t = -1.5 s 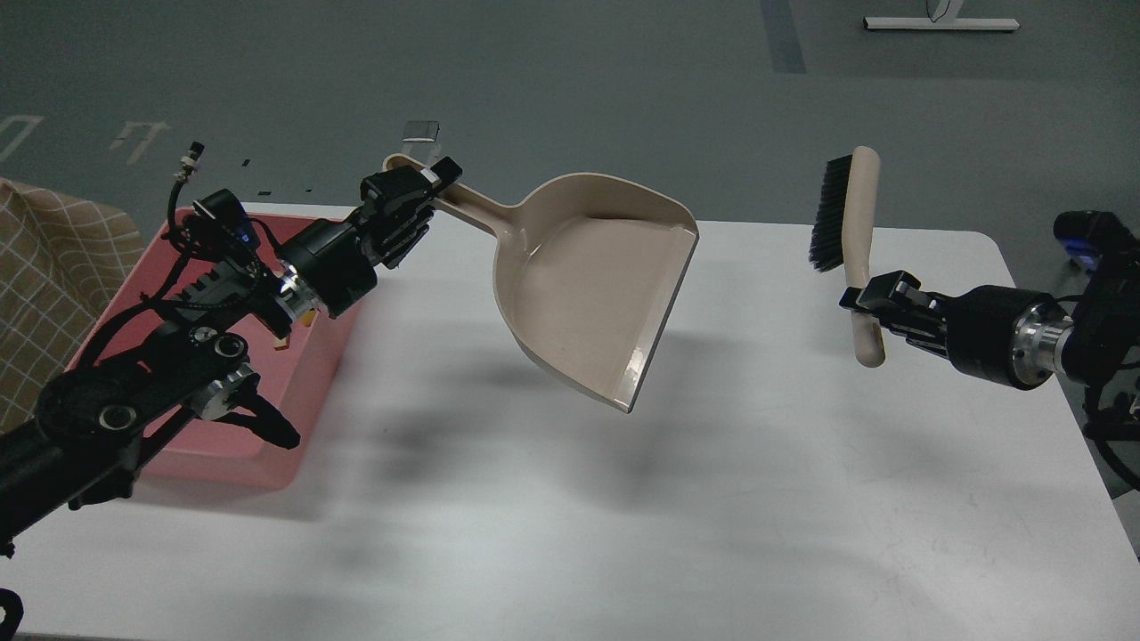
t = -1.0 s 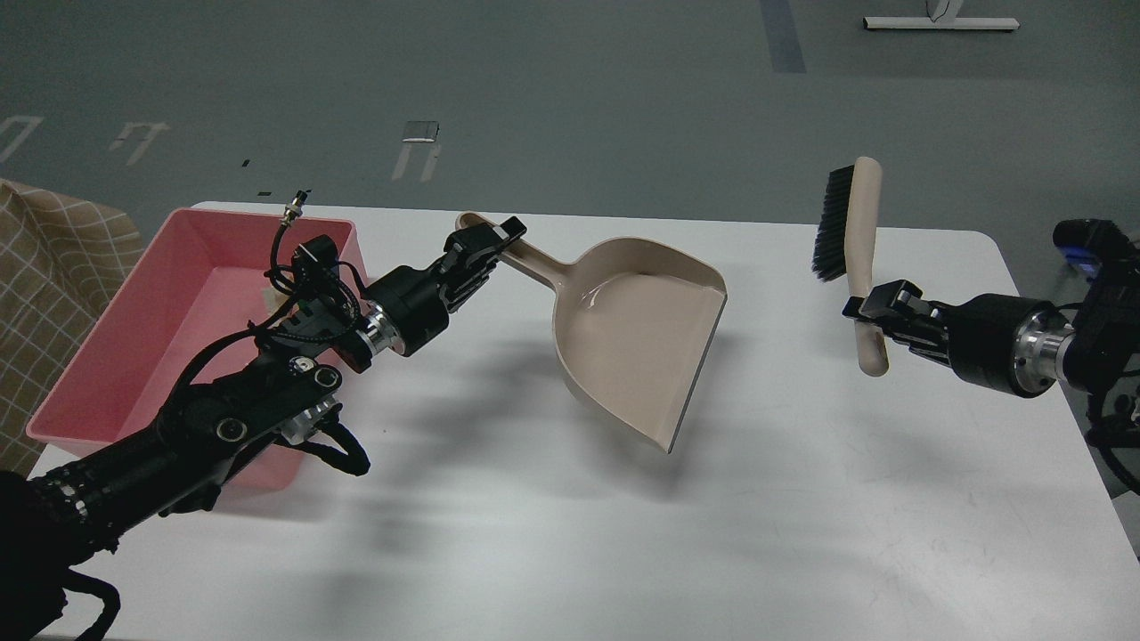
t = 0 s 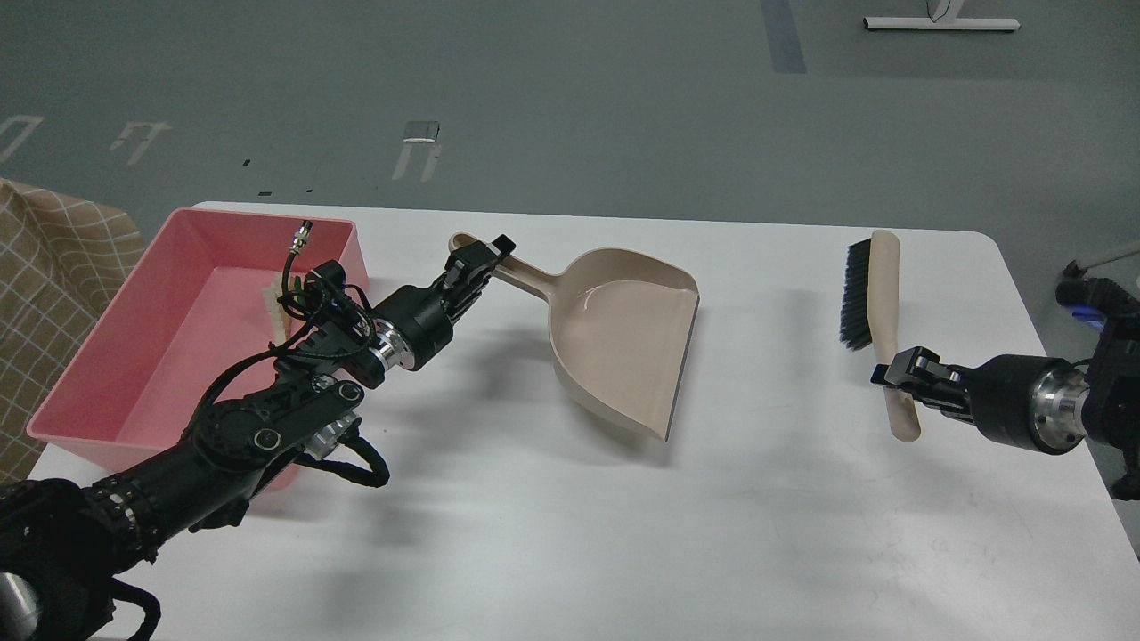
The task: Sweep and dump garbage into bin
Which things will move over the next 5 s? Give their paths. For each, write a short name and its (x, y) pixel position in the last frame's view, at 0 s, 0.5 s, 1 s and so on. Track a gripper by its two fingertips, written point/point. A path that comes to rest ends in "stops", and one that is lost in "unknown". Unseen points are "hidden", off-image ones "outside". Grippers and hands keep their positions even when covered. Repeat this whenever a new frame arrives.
beige hand brush with black bristles: (878, 319) (883, 347) (881, 353) (880, 354) (880, 354) (869, 360) stops
robot's left gripper: (510, 247)/(510, 247) (509, 251)/(509, 251) (509, 258)/(509, 258) (508, 265)/(508, 265) (507, 269)/(507, 269) (511, 263)/(500, 289) (505, 257)/(493, 301) (511, 270)/(502, 315) (503, 281)/(496, 326) (490, 280)/(485, 326) (463, 263)/(461, 308)
robot's right gripper: (879, 374)/(879, 374) (893, 410)/(893, 410) (889, 416)/(889, 416) (889, 416)/(889, 416) (886, 413)/(895, 417) (876, 406)/(905, 420) (868, 401)/(919, 425) (867, 400)/(919, 423) (879, 405)/(932, 428) (896, 408)/(952, 428) (911, 367)/(967, 387)

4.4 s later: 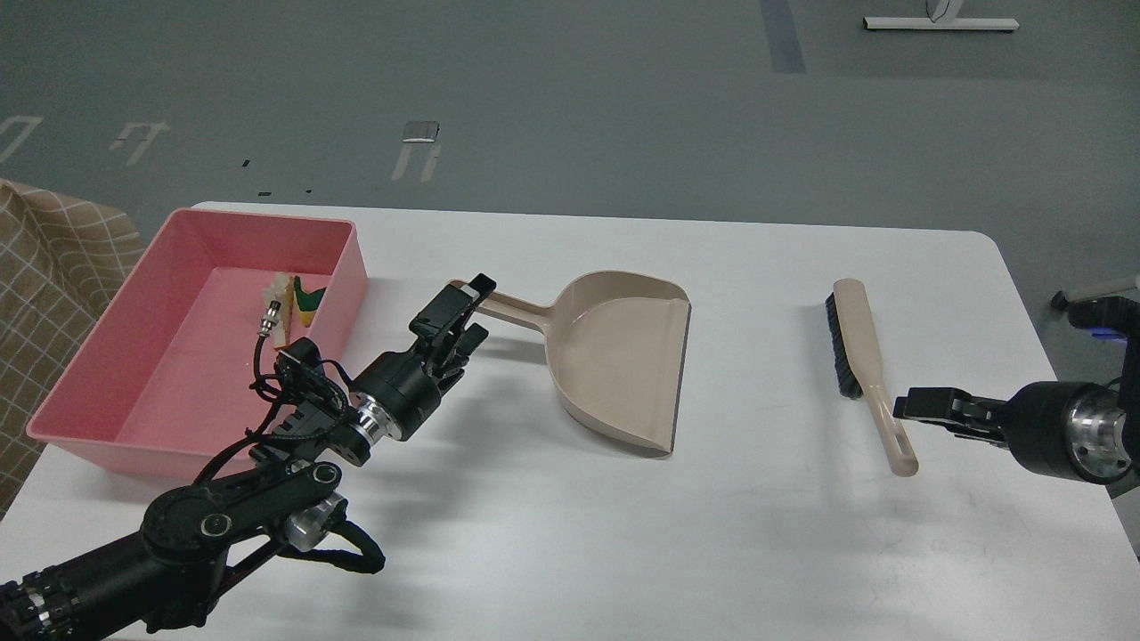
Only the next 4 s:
robot's left gripper: (493, 280)/(488, 325) (466, 268)/(463, 314) (452, 155)/(452, 204) (440, 38)/(440, 94) outside/(444, 48) outside/(484, 71) (469, 40)/(505, 114) (472, 71)/(505, 142) (464, 68)/(498, 139)
robot's right gripper: (895, 408)/(951, 428) (908, 377)/(965, 397) (909, 272)/(973, 302) (877, 168)/(919, 220) (901, 29)/(871, 120) (854, 3)/(783, 92) (780, 55)/(718, 138) (763, 95)/(703, 173) (763, 95)/(703, 172)

